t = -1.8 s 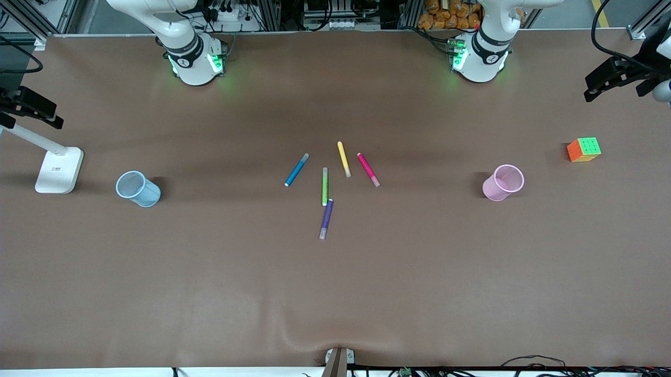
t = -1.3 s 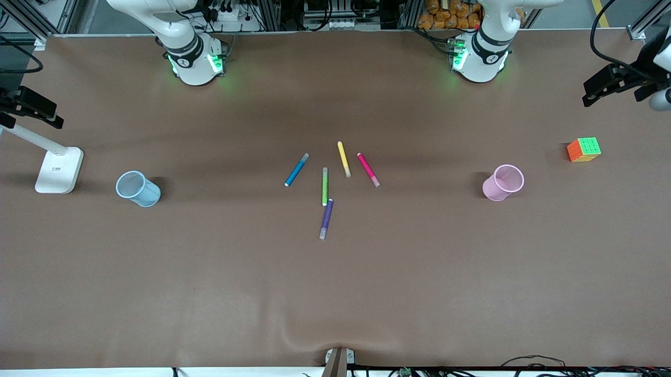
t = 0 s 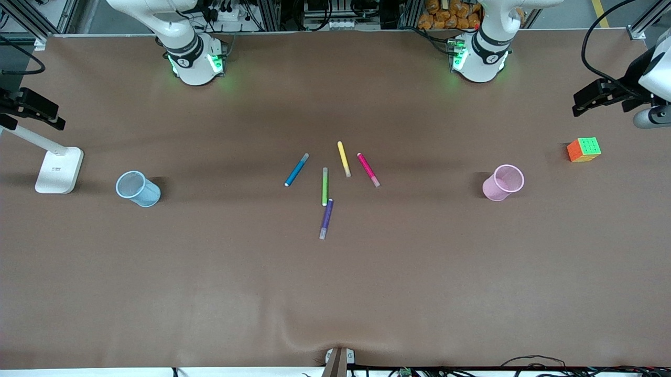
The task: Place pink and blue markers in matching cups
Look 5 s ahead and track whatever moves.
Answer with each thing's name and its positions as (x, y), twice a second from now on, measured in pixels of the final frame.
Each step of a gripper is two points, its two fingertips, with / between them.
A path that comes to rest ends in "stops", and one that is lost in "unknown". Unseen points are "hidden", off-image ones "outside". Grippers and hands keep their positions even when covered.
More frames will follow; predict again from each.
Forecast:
robot's left gripper: (576, 117)/(621, 112) (559, 127)/(601, 123) (527, 134)/(564, 128) (489, 154)/(524, 146) (465, 166)/(497, 157) (445, 165)/(474, 153) (436, 164)/(464, 152) (421, 163)/(447, 150) (405, 164)/(430, 151) (387, 171)/(410, 157) (371, 177)/(392, 163)
robot's right gripper: (18, 126)/(62, 126) (18, 126)/(63, 126) (19, 126)/(63, 126) (19, 127)/(64, 127) (18, 128)/(63, 128) (19, 128)/(63, 129) (19, 128)/(63, 129) (19, 128)/(63, 129) (22, 132)/(66, 132) (31, 140)/(73, 140) (45, 151)/(85, 152)

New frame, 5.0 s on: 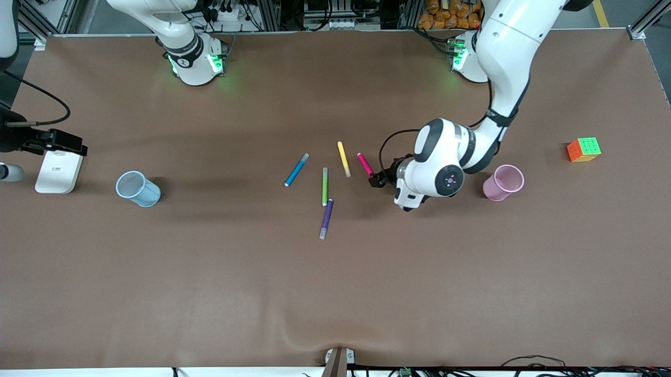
pink marker: (368, 170) (368, 170) (367, 170) (367, 172) (377, 178) (409, 177) (445, 179) (481, 182) (514, 179) (534, 170) (545, 167)
blue marker: (297, 170) (297, 170) (297, 170) (297, 170) (297, 170) (297, 170) (297, 170) (297, 170) (297, 170) (296, 170) (274, 173)
robot's left gripper: (372, 177)/(394, 163) (362, 181)/(380, 167) (363, 181)/(375, 171) (366, 179)/(370, 176) (378, 187)/(382, 183) (414, 186)/(417, 183) (450, 187)/(454, 184) (485, 191)/(489, 187) (523, 188)/(527, 185) (539, 178)/(544, 175) (551, 172)/(556, 169)
robot's right gripper: (44, 150)/(84, 151) (45, 153)/(84, 154) (67, 164)/(105, 167) (119, 176)/(155, 184) (179, 169)/(210, 182) (236, 165)/(262, 179) (268, 162)/(291, 176) (276, 173)/(295, 184) (281, 176)/(294, 183) (287, 179)/(291, 181) (273, 181)/(277, 184)

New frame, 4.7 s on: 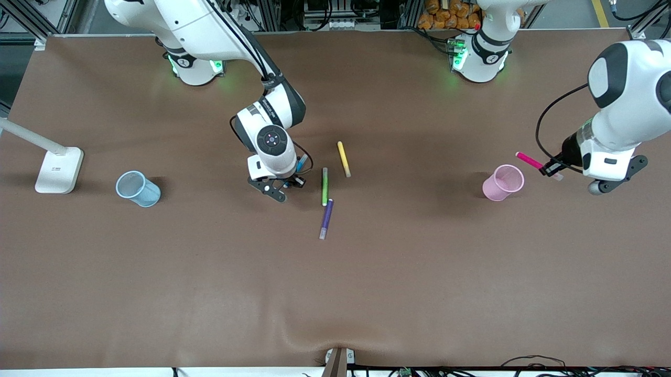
pink marker: (539, 167) (551, 167) (548, 168) (540, 172) (534, 177) (529, 182) (522, 184) (516, 185) (510, 186) stops
blue marker: (296, 171) (255, 175) (177, 194) (120, 207) (107, 207) (117, 201) (121, 198) (126, 195) stops
robot's left gripper: (543, 174)/(548, 170) (555, 174)/(560, 171) (551, 174)/(556, 171) (543, 180)/(548, 177) (537, 184)/(541, 181) (532, 189)/(536, 186) (523, 189)/(527, 187) (506, 191)/(520, 183) (516, 190)/(541, 176) (541, 187)/(571, 176) (554, 183)/(587, 173)
robot's right gripper: (286, 180)/(290, 183) (244, 186)/(250, 188) (166, 209)/(172, 210) (105, 223)/(113, 222) (97, 223)/(104, 222) (110, 213)/(116, 212) (119, 206)/(126, 205) (122, 202)/(128, 201) (113, 202)/(134, 199) (91, 208)/(126, 205) (70, 198)/(105, 199)

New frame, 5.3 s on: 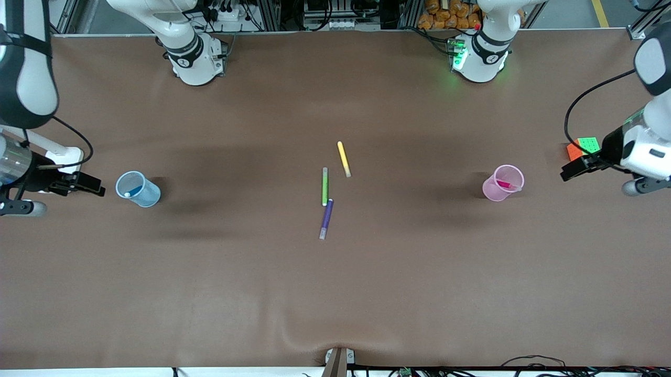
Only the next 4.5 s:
robot's left gripper: (565, 181)/(599, 170) (589, 174)/(626, 162) (606, 157)/(646, 144) (602, 143)/(644, 131) (599, 119)/(643, 107) (597, 117)/(642, 107) (596, 119)/(640, 109) (592, 117)/(637, 109) (572, 109)/(615, 105) (585, 111)/(630, 104)
robot's right gripper: (67, 192)/(101, 193) (33, 182)/(73, 181) outside/(37, 159) outside/(28, 118) (5, 117)/(45, 118) outside/(31, 125) outside/(33, 133) outside/(37, 130) stops

